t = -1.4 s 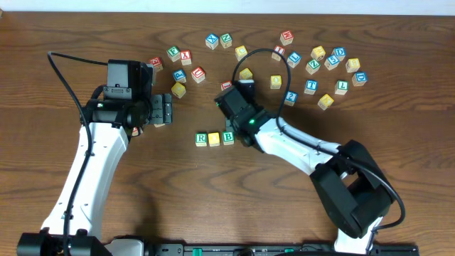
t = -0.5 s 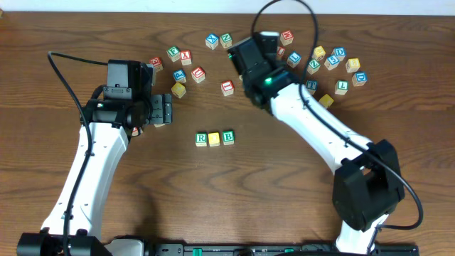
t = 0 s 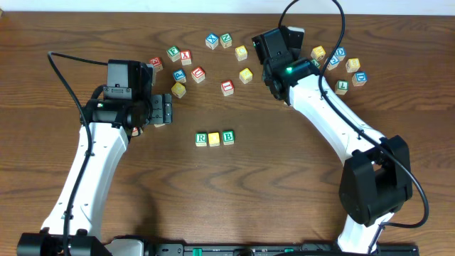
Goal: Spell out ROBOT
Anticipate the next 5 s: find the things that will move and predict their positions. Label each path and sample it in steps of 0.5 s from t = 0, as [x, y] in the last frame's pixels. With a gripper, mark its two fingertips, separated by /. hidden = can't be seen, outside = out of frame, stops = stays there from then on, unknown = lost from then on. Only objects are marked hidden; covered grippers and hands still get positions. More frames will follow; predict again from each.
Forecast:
robot's right gripper: [283, 64]/[295, 65] [272, 77]/[283, 77] [279, 76]/[291, 76] [269, 81]/[285, 80] [271, 79]/[285, 79] [274, 75]/[287, 76] [275, 79]/[288, 80] [280, 76]/[292, 77] [269, 70]/[279, 70] [261, 78]/[274, 77] [263, 76]/[277, 76]

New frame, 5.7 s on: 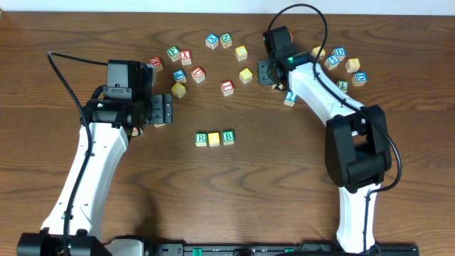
robot's right gripper: [266, 73]/[280, 72] [274, 75]/[288, 76] [275, 75]/[289, 76] [275, 76]/[288, 78] [274, 80]/[285, 82] [276, 80]/[284, 81] [276, 80]/[283, 81] [276, 81]/[283, 82] [284, 68]/[291, 69] [256, 89]/[263, 89] [251, 116]/[257, 116]

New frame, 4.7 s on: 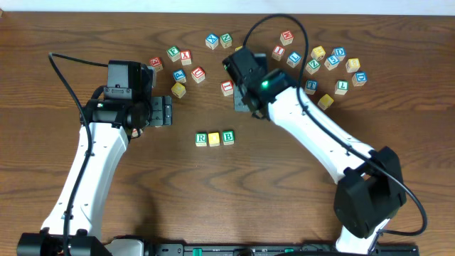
robot's right gripper: [250, 98]/[256, 98] [252, 119]/[258, 119] [242, 127]/[248, 126] [243, 131]/[249, 130] [242, 132]/[248, 132] [240, 133]/[245, 132] stops

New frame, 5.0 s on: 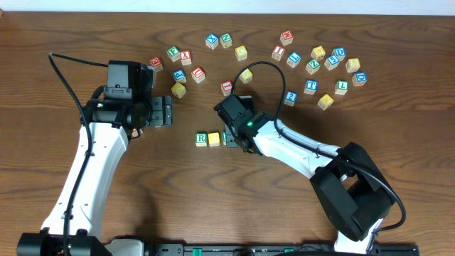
robot's right gripper: [237, 134]/[247, 133] [236, 134]/[248, 133] [235, 134]/[249, 133] [234, 132]/[248, 131] [233, 130]/[247, 129] [236, 122]/[249, 121] [247, 104]/[260, 103] [268, 67]/[283, 66] [275, 66]/[290, 67] [287, 72]/[301, 74] [305, 73]/[321, 79]

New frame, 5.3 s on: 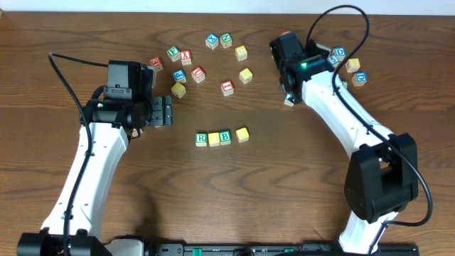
robot's right gripper: [301, 81]/[316, 88] [301, 77]/[319, 85] [305, 81]/[323, 87] [302, 82]/[320, 86] [304, 85]/[322, 89] [305, 82]/[322, 85] [309, 80]/[325, 85] [305, 86]/[320, 90] [306, 86]/[319, 90] stops

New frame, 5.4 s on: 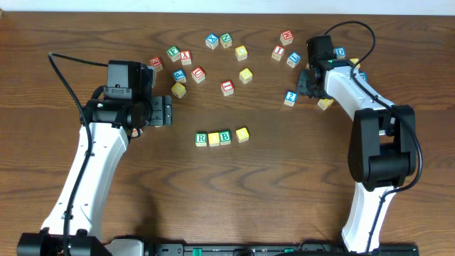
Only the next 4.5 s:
robot's right gripper: [309, 88]/[316, 90] [311, 78]/[318, 79] [312, 74]/[317, 75] [290, 69]/[295, 70] [276, 84]/[282, 83] [262, 89]/[268, 88] [260, 101]/[265, 101] [252, 116]/[258, 115] [252, 115]/[257, 115] [256, 110]/[261, 109]

